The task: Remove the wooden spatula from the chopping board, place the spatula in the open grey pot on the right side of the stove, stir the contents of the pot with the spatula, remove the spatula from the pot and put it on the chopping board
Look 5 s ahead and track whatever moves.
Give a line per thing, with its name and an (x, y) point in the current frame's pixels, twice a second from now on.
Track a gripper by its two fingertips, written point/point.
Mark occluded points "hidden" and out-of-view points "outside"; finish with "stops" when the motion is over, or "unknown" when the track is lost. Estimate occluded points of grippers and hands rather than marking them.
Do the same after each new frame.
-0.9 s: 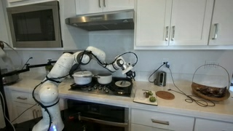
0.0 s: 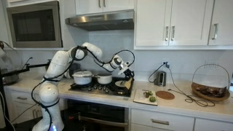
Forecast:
wooden spatula: (129, 83) (128, 86) (128, 88) (129, 90) (131, 91) (133, 92) (135, 94) (136, 94) (137, 95) stops
gripper: (134, 80)/(134, 80) (134, 83)/(134, 83) (134, 85)/(134, 86) (135, 88)/(134, 88) (137, 87)/(136, 88) (138, 88)/(137, 88) (138, 88)/(138, 88) (138, 89)/(138, 89) (140, 88)/(139, 89) (140, 87)/(137, 89) (135, 78)/(129, 82)

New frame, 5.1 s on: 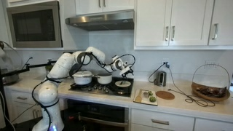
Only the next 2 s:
gripper: (133, 75)/(127, 78) (130, 68)/(124, 71) (126, 64)/(120, 67) (120, 61)/(114, 64) (117, 60)/(110, 63)

